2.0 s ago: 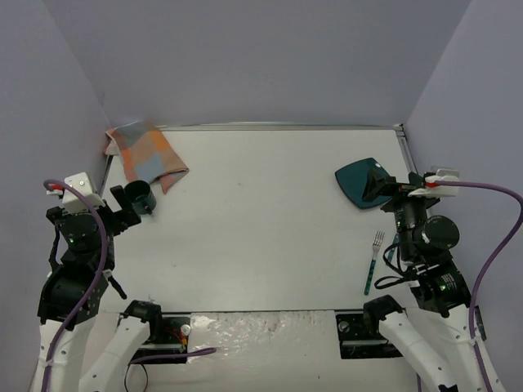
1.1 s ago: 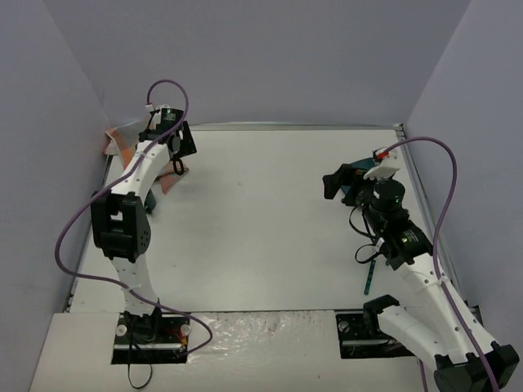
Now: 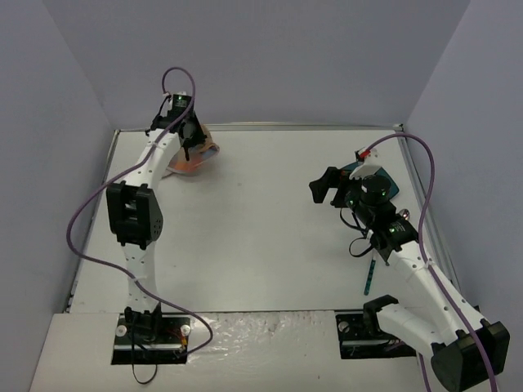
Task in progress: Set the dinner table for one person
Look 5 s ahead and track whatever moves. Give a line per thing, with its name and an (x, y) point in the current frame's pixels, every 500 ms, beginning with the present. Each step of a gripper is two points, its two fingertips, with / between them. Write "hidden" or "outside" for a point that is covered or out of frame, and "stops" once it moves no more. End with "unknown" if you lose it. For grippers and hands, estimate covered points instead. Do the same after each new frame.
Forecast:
orange checkered cloth placemat: (190, 152) (247, 205) (250, 207) (252, 207) (252, 207) (252, 207) (252, 207) (257, 206) (258, 205) (233, 207) (234, 207)
robot's left gripper: (200, 144)/(203, 143) (235, 219)/(251, 215) (228, 215)/(254, 217) (254, 227)/(273, 246) (253, 227)/(264, 248) (257, 227)/(266, 247) (260, 229)/(266, 246) (266, 230)/(267, 232) (254, 169)/(256, 170) (222, 184)/(224, 185) (223, 184)/(225, 184)
robot's right gripper: (311, 183)/(339, 184) (312, 186)/(340, 187) (300, 205)/(327, 207) (312, 202)/(340, 206) (330, 200)/(358, 209) (329, 202)/(356, 210) (328, 202)/(355, 211) (327, 203)/(354, 211) (321, 204)/(346, 209) (292, 214)/(316, 213) (270, 223)/(292, 220)

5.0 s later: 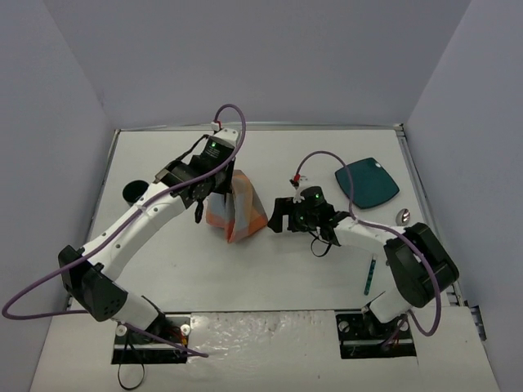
orange checkered cloth placemat: (235, 207) (232, 205) (229, 205) (235, 204) (241, 203) (239, 220) (236, 226) (233, 222) (239, 222) (243, 220) (243, 220)
robot's left gripper: (223, 182)/(225, 182) (221, 173)/(223, 173) (218, 168)/(220, 169) (249, 123)/(251, 124) (225, 139)/(227, 140) (196, 193)/(198, 193) (183, 192)/(185, 192) (181, 195)/(183, 194) (186, 206)/(187, 207) (180, 205)/(182, 205) (179, 206)/(181, 207)
robot's right gripper: (269, 224)/(289, 221) (253, 211)/(270, 209) (253, 218)/(267, 215) (293, 192)/(312, 189) (302, 197)/(322, 194) (285, 226)/(302, 222) (268, 237)/(286, 233) (276, 213)/(278, 213) (264, 205)/(273, 201) (296, 222)/(311, 219) (296, 235)/(311, 234)

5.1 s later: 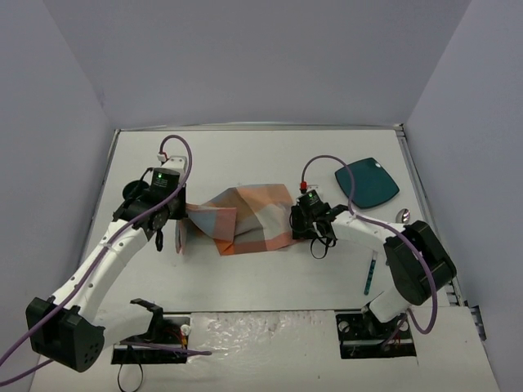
orange checkered cloth placemat: (243, 220) (243, 218) (246, 215) (250, 211) (251, 210) (251, 210) (251, 210) (251, 210) (251, 209) (248, 200) (239, 189)
robot's left gripper: (178, 207)/(180, 207) (175, 206)/(177, 206) (179, 190)/(181, 190) (161, 187)/(184, 187) (181, 194)/(211, 186) (226, 183)/(253, 185) (224, 193)/(244, 198) (225, 195)/(236, 198) (226, 193)/(229, 194) (204, 156)/(206, 156) (162, 140)/(164, 140)
robot's right gripper: (296, 235)/(311, 234) (297, 234)/(305, 234) (315, 233)/(317, 233) (322, 230)/(323, 230) (319, 231)/(321, 231) (317, 232)/(319, 232) (317, 233)/(319, 233) (317, 235)/(319, 235) (317, 235)/(319, 235) (317, 215)/(319, 215) (327, 174)/(329, 174)

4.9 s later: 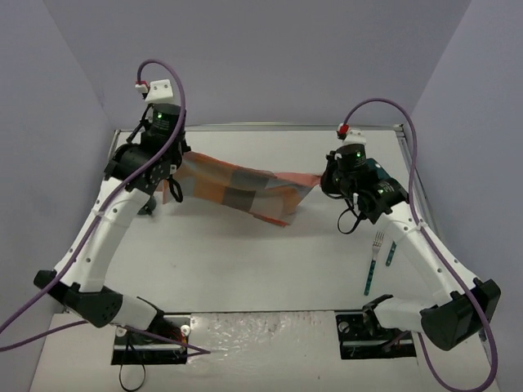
orange checkered cloth placemat: (239, 187) (244, 187) (257, 152) (255, 140) (256, 181) (257, 193) (258, 197) (258, 198) (258, 198) (258, 198) (254, 184)
robot's left gripper: (170, 137)/(172, 137) (159, 139)/(161, 139) (192, 110)/(194, 109) (191, 135)/(193, 135) (195, 209)/(197, 209) (177, 236)/(193, 227) (171, 243)/(196, 229) (176, 244)/(198, 232) (182, 237)/(196, 229) (190, 233)/(192, 232) (185, 181)/(187, 180)
robot's right gripper: (323, 178)/(325, 179) (336, 157)/(338, 157) (322, 117)/(324, 117) (328, 144)/(330, 144) (326, 222)/(327, 223) (325, 231)/(338, 234) (321, 210)/(341, 215) (320, 230)/(341, 236) (321, 229)/(336, 233) (323, 231)/(325, 231) (330, 180)/(332, 180)

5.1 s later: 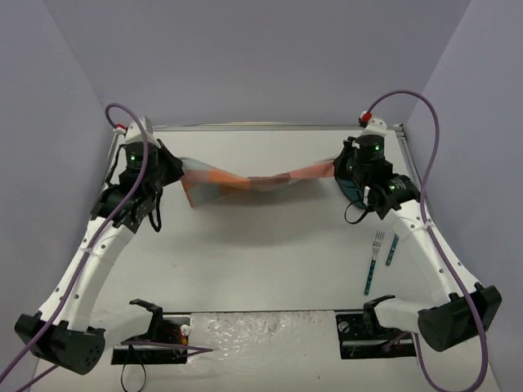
orange checkered cloth placemat: (253, 180) (249, 181) (253, 157) (259, 121) (261, 182) (261, 195) stops
robot's left gripper: (178, 162)/(180, 161) (160, 142)/(162, 141) (180, 113)/(182, 113) (187, 97)/(189, 97) (197, 210)/(198, 209) (190, 228)/(192, 227) (181, 202)/(204, 193) (196, 211)/(216, 204) (196, 215)/(216, 205) (203, 151)/(224, 142) (212, 163)/(229, 157)
robot's right gripper: (336, 162)/(338, 162) (347, 144)/(349, 145) (329, 118)/(331, 118) (336, 107)/(338, 107) (326, 215)/(328, 216) (327, 229)/(330, 230) (322, 194)/(341, 199) (311, 204)/(327, 209) (321, 216)/(337, 223) (311, 176)/(326, 182) (306, 186)/(321, 192)

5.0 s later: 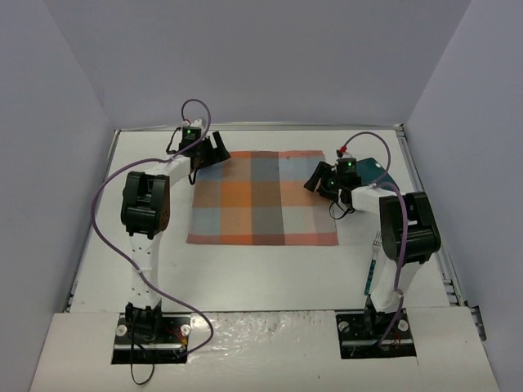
dark teal square plate: (367, 183) (367, 183) (367, 183) (367, 183) (367, 183) (367, 183) (366, 183) (364, 180) (363, 178) (358, 178) (354, 176)
robot's left gripper: (212, 163)/(229, 156) (205, 158)/(222, 151) (201, 154)/(222, 148) (184, 122)/(215, 117) (168, 190)/(199, 187) (163, 189)/(195, 187) stops
robot's right gripper: (306, 186)/(321, 192) (310, 186)/(324, 192) (315, 178)/(331, 184) (356, 165)/(379, 182) (368, 190)/(382, 211) (373, 194)/(383, 214) (375, 188)/(381, 202) (379, 197)/(379, 199) (380, 188)/(380, 190) (374, 191)/(374, 193) (367, 183)/(367, 185)

